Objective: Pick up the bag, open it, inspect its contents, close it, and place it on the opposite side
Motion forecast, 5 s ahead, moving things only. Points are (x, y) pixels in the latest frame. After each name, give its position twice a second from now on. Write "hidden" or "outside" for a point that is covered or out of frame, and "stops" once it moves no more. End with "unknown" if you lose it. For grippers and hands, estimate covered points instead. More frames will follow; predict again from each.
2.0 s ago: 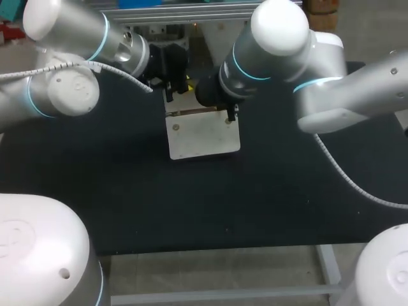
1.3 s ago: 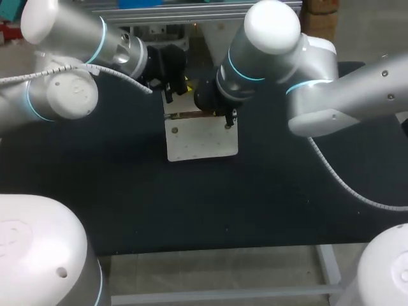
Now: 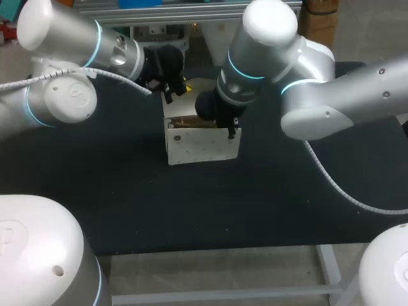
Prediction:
white flap handbag: (201, 124) (201, 124) (200, 125) (201, 125) (201, 125) (201, 124) (201, 123) (201, 123) (201, 123) (201, 125) (198, 131)
robot's right gripper: (218, 123) (216, 123) (215, 127) (215, 127) (215, 127) (215, 127) (215, 125) (216, 117) (218, 104) (226, 96) (233, 99)

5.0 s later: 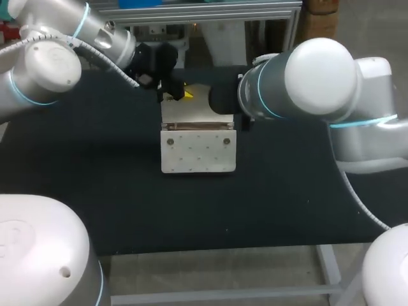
white flap handbag: (198, 131) (202, 131) (202, 135) (203, 138) stops
robot's left gripper: (187, 93) (194, 94) (191, 101) (193, 106) (193, 108) (193, 106) (195, 105) (195, 108) stops
robot's right gripper: (233, 99) (234, 107) (228, 120) (227, 130) (231, 148) (233, 151) (233, 153) (232, 159) (227, 158) (228, 155) (228, 152)

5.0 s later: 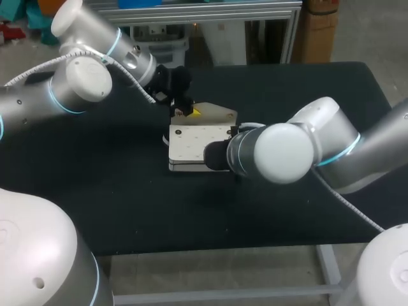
white flap handbag: (205, 140) (205, 140) (205, 144) (206, 149) stops
robot's left gripper: (196, 110) (195, 113) (195, 119) (196, 131) (197, 130) (191, 123) (193, 130) (195, 138) (194, 136) (186, 125) (186, 112)

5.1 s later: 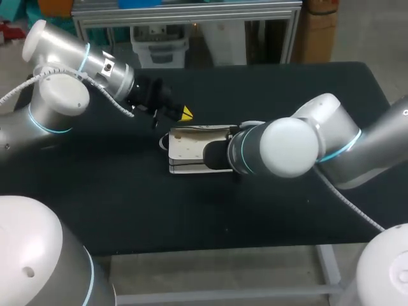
robot's left gripper: (187, 114) (186, 121) (183, 127) (192, 129) (193, 140) (191, 135) (186, 127) (192, 128) (192, 141) (194, 140) (190, 132)

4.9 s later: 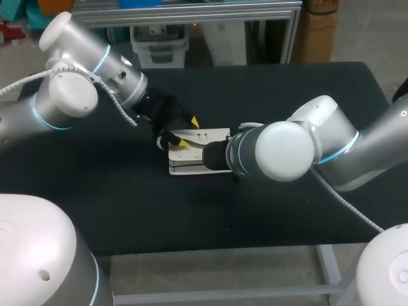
robot's left gripper: (190, 133) (185, 125) (180, 116) (168, 109) (166, 108) (167, 103) (157, 101) (166, 107) (164, 109) (161, 113) (161, 114)
robot's right gripper: (226, 154) (225, 153) (225, 147) (245, 140) (253, 134) (254, 132) (260, 126) (265, 128) (267, 123) (272, 123) (274, 125)

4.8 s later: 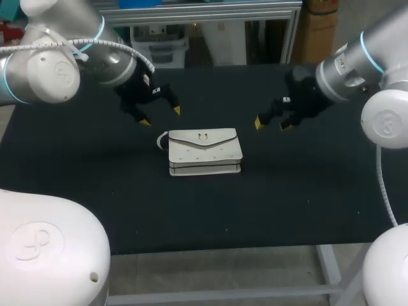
robot's left gripper: (161, 113) (163, 118) (161, 128) (168, 134) (171, 135) (172, 136) (174, 137) (175, 139) (175, 138) (172, 140) (178, 143)
robot's right gripper: (273, 124) (270, 127) (257, 133) (250, 137) (241, 135) (234, 135) (235, 136) (236, 138) stops

